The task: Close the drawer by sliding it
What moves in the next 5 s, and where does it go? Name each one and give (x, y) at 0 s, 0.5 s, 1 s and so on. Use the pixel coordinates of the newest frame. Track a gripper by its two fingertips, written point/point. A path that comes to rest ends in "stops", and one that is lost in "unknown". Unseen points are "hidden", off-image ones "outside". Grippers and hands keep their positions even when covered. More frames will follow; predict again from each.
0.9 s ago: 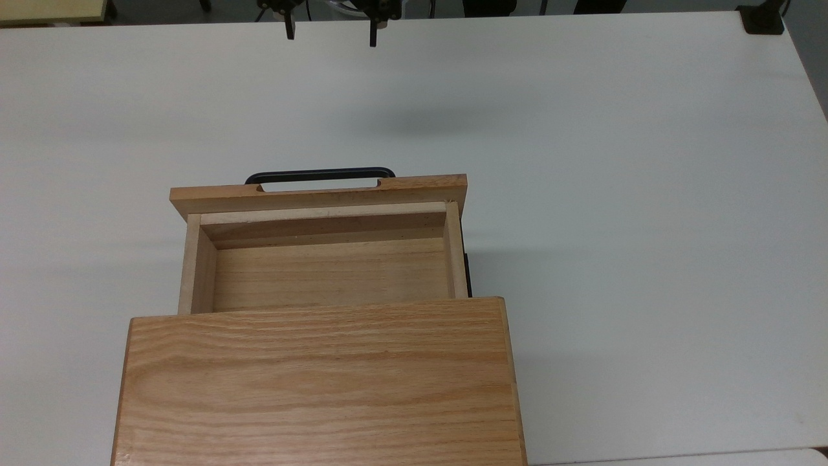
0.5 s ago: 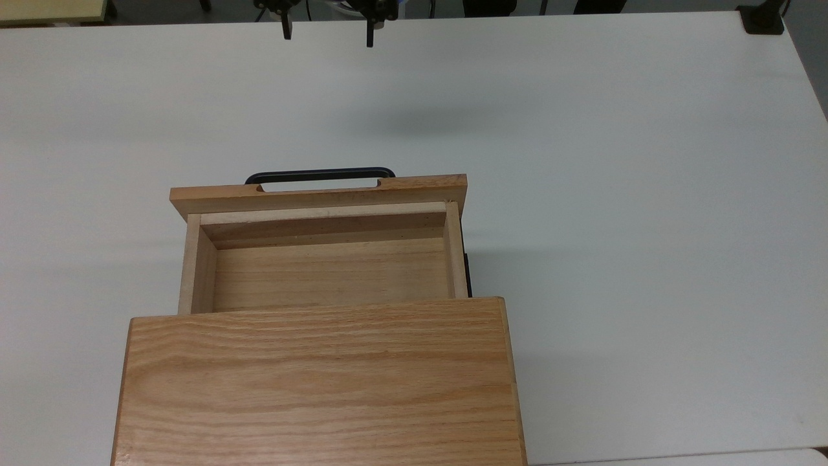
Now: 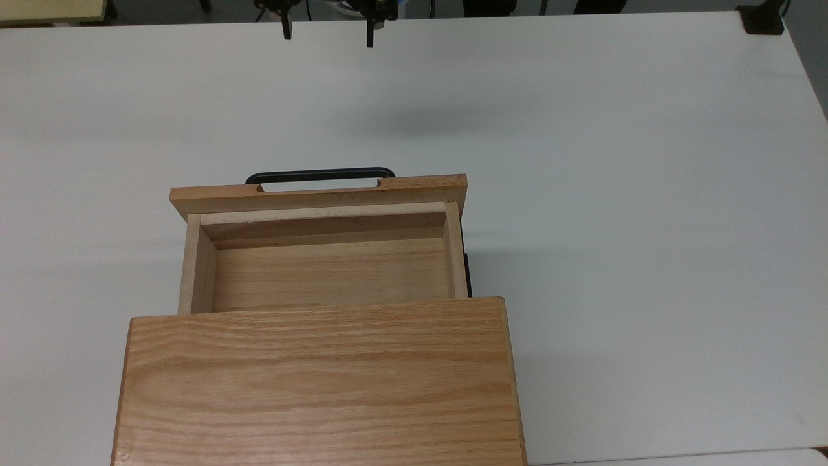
wooden drawer with black handle: (323, 272) (323, 272) (323, 272) (323, 272) (323, 285) (322, 359) (322, 406) stops
gripper: (295, 37)/(368, 43) (316, 50)/(365, 53) (351, 82)/(354, 82) (346, 125)/(348, 125) (330, 185)/(333, 185) (330, 259)/(331, 259) (328, 314)/(329, 314) (328, 314)/(328, 314) (337, 233)/(337, 233) (338, 94)/(339, 94) (326, 26)/(351, 25)

